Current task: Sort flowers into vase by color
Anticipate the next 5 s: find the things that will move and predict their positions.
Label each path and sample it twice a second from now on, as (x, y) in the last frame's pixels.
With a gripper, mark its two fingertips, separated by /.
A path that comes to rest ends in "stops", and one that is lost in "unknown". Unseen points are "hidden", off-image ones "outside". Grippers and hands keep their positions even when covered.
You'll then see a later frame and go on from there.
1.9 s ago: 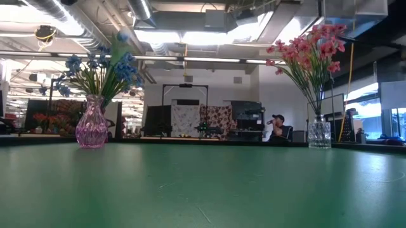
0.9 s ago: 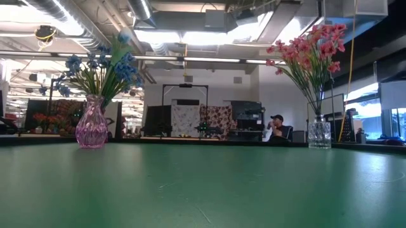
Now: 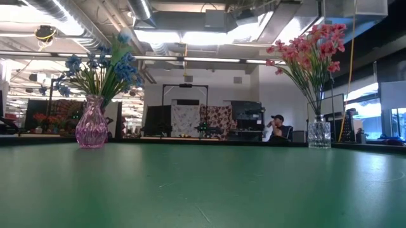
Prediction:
white tulip with green stem: hidden hidden hidden hidden (96, 16) (99, 23) (103, 35) (106, 56) (110, 62) stops
robot's left gripper: outside outside outside outside outside outside (111, 6)/(111, 6) (109, 32)/(113, 30) (93, 33)/(99, 25) (38, 10)/outside outside
robot's right gripper: outside outside outside outside outside outside outside outside outside outside (227, 14)/(231, 26)

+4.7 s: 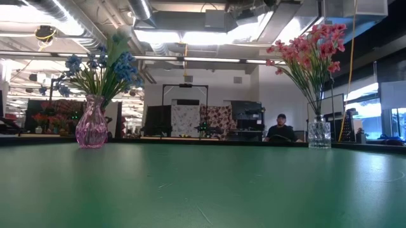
robot's left gripper: outside outside outside outside outside outside outside (75, 83)/(76, 82) outside outside outside
robot's right gripper: outside/(226, 3) (230, 18)/(231, 28) (239, 25)/(237, 33) (240, 28)/(238, 35) (237, 30)/(236, 38) (233, 26)/(233, 34) (232, 25)/(233, 34) outside/(233, 6) outside outside outside

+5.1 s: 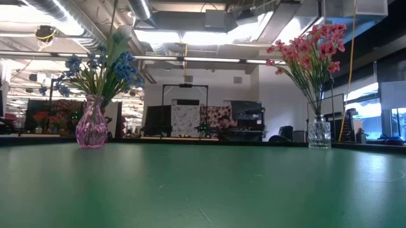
white tulip with green stem: (113, 19) (111, 33) (109, 48) stops
robot's left gripper: outside outside (114, 20)/(115, 16) (89, 9)/outside outside outside outside (93, 9)/outside (94, 27)/(81, 15) (96, 28)/(84, 17) (98, 44)/(87, 34)
robot's right gripper: outside outside outside outside outside outside outside (317, 6)/(317, 6) (326, 81)/(326, 82) (314, 65)/(314, 65) (323, 64)/(323, 64)

